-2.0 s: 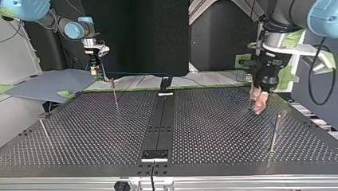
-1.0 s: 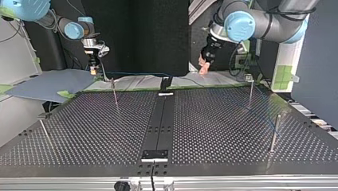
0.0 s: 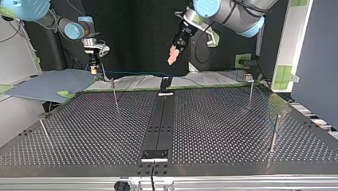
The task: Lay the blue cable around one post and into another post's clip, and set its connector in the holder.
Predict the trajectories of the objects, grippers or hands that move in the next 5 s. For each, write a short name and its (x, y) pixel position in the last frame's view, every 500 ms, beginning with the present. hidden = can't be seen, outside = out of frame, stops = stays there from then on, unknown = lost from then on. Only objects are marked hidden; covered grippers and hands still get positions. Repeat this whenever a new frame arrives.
robot's left gripper: (174, 53) (162, 49) (144, 51) (146, 72) (156, 72) (154, 66) (141, 60) (140, 64) (133, 61) (133, 65) (137, 73)

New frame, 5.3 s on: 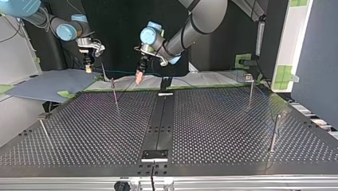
blue cable with connector: (198, 89) (196, 90) (194, 91) (193, 92) stops
robot's left gripper: (139, 76) (134, 78) (133, 80) (132, 78) (132, 80) (133, 80) (134, 80) (133, 83) (131, 78) (127, 77) (126, 79)
robot's right gripper: (90, 69) (88, 70) (84, 70) (81, 71) (81, 73) (82, 76) (81, 78) (80, 79) stops

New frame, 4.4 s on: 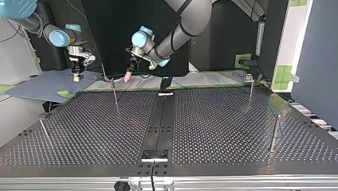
blue cable with connector: (191, 92) (190, 93) (190, 94) (189, 95) (189, 96) (188, 98) (187, 101) (187, 101) (187, 100) stops
robot's left gripper: (128, 76) (126, 78) (129, 82) (130, 82) (131, 84) (133, 88) (134, 90) (132, 89) (134, 86) (134, 87) (136, 79)
robot's right gripper: (79, 78) (78, 78) (77, 79) (77, 80) (76, 80) (73, 84) (71, 87) (72, 85) stops

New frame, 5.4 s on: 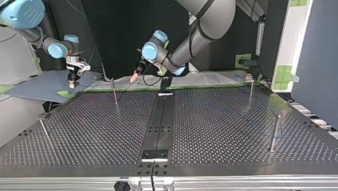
blue cable with connector: (187, 97) (187, 97) (187, 97) (187, 97) (186, 97) (184, 98) (183, 100) (181, 101) (175, 100) (169, 99) (169, 99)
robot's left gripper: (136, 75) (134, 75) (134, 75) (135, 76) (135, 77) (135, 77) (134, 77) (134, 77) (136, 79) (147, 84) (172, 97)
robot's right gripper: (75, 84) (75, 84) (75, 84) (74, 84) (70, 86) (63, 90) (64, 91) (60, 96) (40, 103) (23, 102) (31, 98)

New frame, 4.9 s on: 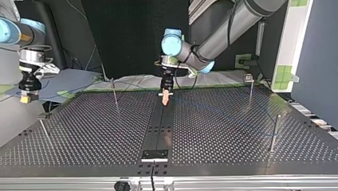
robot's left gripper: (166, 95) (199, 99) (191, 93) (194, 83) (228, 79) (239, 87) (261, 102) (268, 110) (265, 108) (269, 113) (275, 119)

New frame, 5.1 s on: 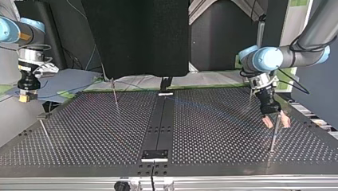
robot's right gripper: (29, 98) (28, 97) (28, 104) (38, 100) (42, 103) (40, 108) (38, 108) (41, 110) (42, 110) stops

